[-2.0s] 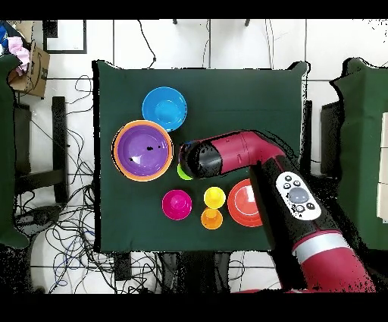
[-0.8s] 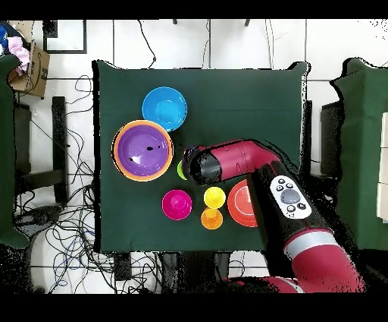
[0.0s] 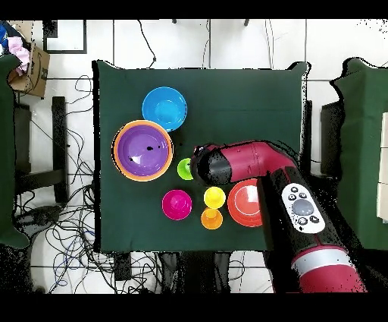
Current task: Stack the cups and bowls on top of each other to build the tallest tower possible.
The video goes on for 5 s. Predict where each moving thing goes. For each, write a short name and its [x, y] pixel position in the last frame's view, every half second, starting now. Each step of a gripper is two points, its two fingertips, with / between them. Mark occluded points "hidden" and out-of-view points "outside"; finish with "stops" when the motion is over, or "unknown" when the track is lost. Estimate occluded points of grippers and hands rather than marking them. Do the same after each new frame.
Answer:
yellow cup: hidden hidden [213, 162] [214, 162] [215, 162] [220, 165] [221, 167] [219, 166] [216, 160] [215, 158] [216, 149]
gripper: [207, 148]/[219, 148] [216, 154]/[228, 155] [220, 158]/[232, 160] [221, 162]/[233, 166] [222, 167]/[233, 170] [221, 172]/[231, 175] [220, 172]/[231, 175] [224, 171]/[229, 173] [224, 162]/[224, 162] [224, 161]/[224, 161] [226, 152]/[226, 152]

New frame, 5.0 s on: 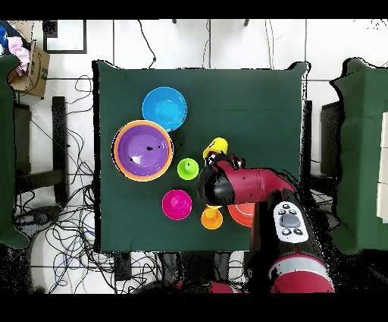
yellow cup: [216, 149] [207, 144] [198, 144] [191, 142] [180, 141] [159, 147] [130, 161] [125, 166] [140, 166] [149, 165] [150, 164]
gripper: [226, 152]/[226, 152] [217, 146]/[217, 146] [209, 148]/[209, 148] [203, 145]/[203, 145] [192, 144]/[192, 144] [166, 150]/[166, 150] [141, 162]/[141, 162] [136, 169]/[136, 169] [150, 169]/[150, 169] [154, 165]/[160, 167] [151, 161]/[162, 165]

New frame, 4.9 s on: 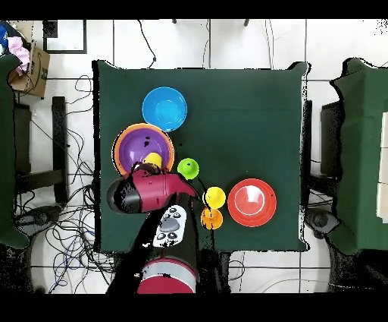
gripper: [152, 162]/[163, 166] [149, 161]/[161, 164] [149, 158]/[160, 162] [147, 153]/[159, 157] [149, 146]/[161, 150] [160, 139]/[173, 145] [191, 136]/[202, 144] [208, 125]/[219, 134] [205, 131]/[217, 138] [198, 149]/[210, 154] [193, 161]/[205, 166]

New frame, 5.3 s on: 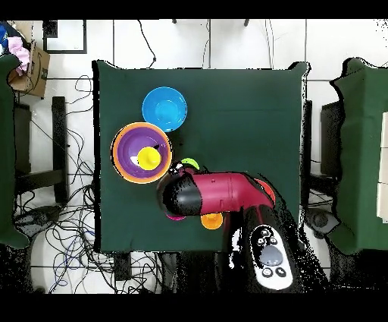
gripper: [186, 165]/[198, 170] [172, 166]/[185, 170] [171, 172]/[183, 175] [176, 177]/[188, 181] [182, 180]/[194, 183] [186, 186]/[197, 189] [186, 194]/[197, 197] [185, 199]/[196, 202] [184, 201]/[194, 204] [185, 204]/[195, 207] [185, 207]/[195, 209]

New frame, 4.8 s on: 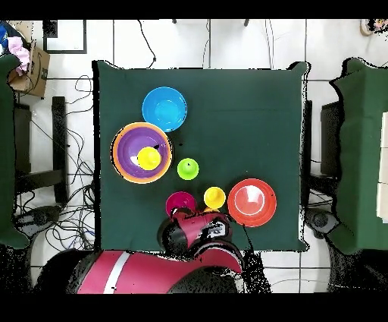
pink cup: [181, 206] [182, 210] [182, 209] [180, 206] [174, 200] [166, 196] [166, 195] [170, 190] [177, 186] [178, 186] [167, 181]
gripper: [185, 207]/[195, 209] [185, 207]/[195, 209] [185, 206]/[195, 209] [181, 204]/[192, 206] [177, 201]/[188, 203] [177, 195]/[179, 196] [177, 195]/[178, 196] [182, 190]/[182, 190] [192, 188]/[192, 188] [194, 192]/[194, 192] [183, 193]/[183, 193]

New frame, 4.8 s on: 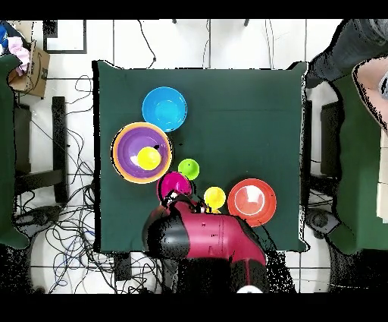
pink cup: [176, 187] [158, 174] [141, 161] [131, 148] [137, 144] [145, 144] [146, 146] [148, 146] [151, 147] [151, 148] [149, 144]
gripper: [190, 194]/[190, 194] [174, 186]/[174, 186] [156, 168]/[156, 168] [148, 155]/[148, 155] [153, 150]/[153, 150] [160, 151]/[160, 151] [164, 153]/[164, 153] [162, 153]/[162, 153] [166, 153]/[166, 153] [165, 154]/[165, 154] [164, 150]/[164, 150]

